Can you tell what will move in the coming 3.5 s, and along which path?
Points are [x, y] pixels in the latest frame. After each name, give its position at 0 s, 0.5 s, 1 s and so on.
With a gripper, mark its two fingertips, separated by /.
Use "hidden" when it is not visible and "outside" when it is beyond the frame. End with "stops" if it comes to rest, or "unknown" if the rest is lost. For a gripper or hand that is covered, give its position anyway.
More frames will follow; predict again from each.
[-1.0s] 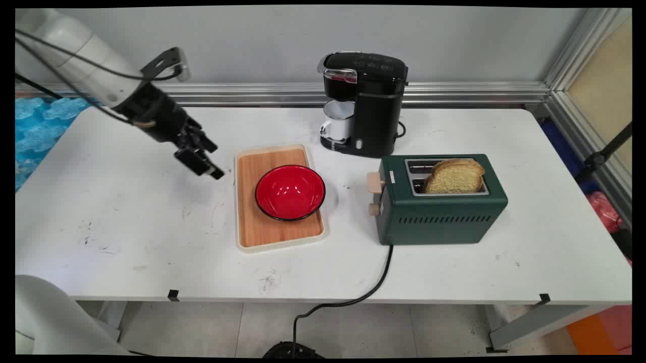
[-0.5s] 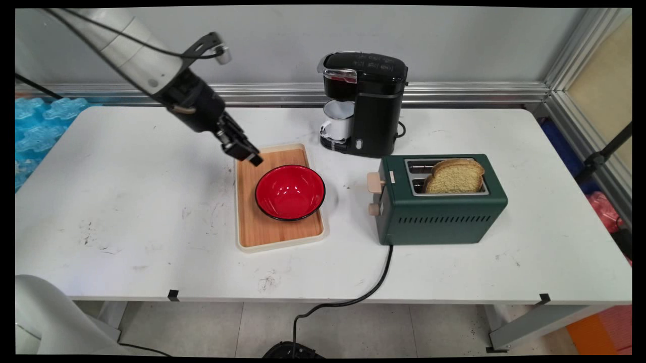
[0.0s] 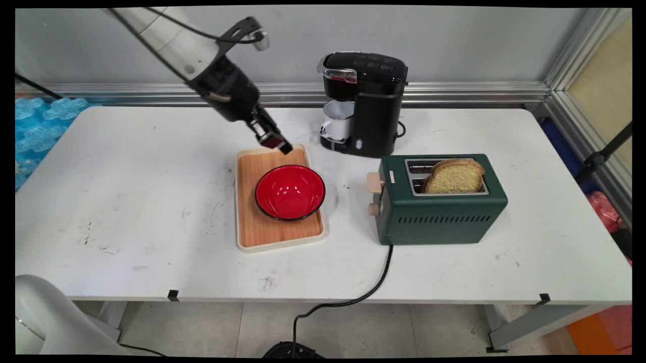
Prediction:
robot gripper: [287, 150]/[289, 147] [315, 145]/[318, 142] [330, 152]/[334, 149] [344, 162]/[348, 159] [355, 170]/[359, 167] [364, 175]/[368, 172] [372, 177]/[377, 174] [376, 185]/[381, 181]

